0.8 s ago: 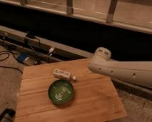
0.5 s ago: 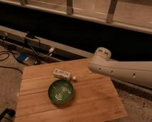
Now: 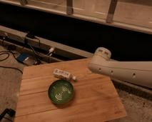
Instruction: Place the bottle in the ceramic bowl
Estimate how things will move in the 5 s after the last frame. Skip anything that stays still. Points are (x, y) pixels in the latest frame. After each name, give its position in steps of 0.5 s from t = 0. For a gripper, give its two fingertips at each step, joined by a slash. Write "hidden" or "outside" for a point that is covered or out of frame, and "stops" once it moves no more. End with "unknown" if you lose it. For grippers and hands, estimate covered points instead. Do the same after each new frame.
robot's right gripper: (104, 69)/(88, 74) (104, 69)/(88, 74) (104, 69)/(88, 74) (104, 69)/(88, 74) (97, 61)/(84, 72) (84, 56)/(76, 72) (83, 56)/(76, 72) (72, 55)/(68, 71) (62, 59)/(60, 74) (62, 61)/(59, 75) (60, 61)/(59, 76)

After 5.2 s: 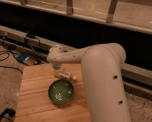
small white-capped bottle: (64, 75) (64, 75) (65, 74) (65, 72) (68, 67) (71, 66) (70, 73) (67, 83) (66, 90) stops
robot's right gripper: (58, 63)/(57, 77) (59, 65)/(57, 78) (60, 70)/(59, 75) (60, 72)/(60, 73) (62, 68)/(61, 69) (63, 64)/(63, 65) (60, 73)/(60, 74) (58, 83)/(58, 85) (57, 90)/(57, 93) (58, 85)/(56, 98) (58, 82)/(56, 100)

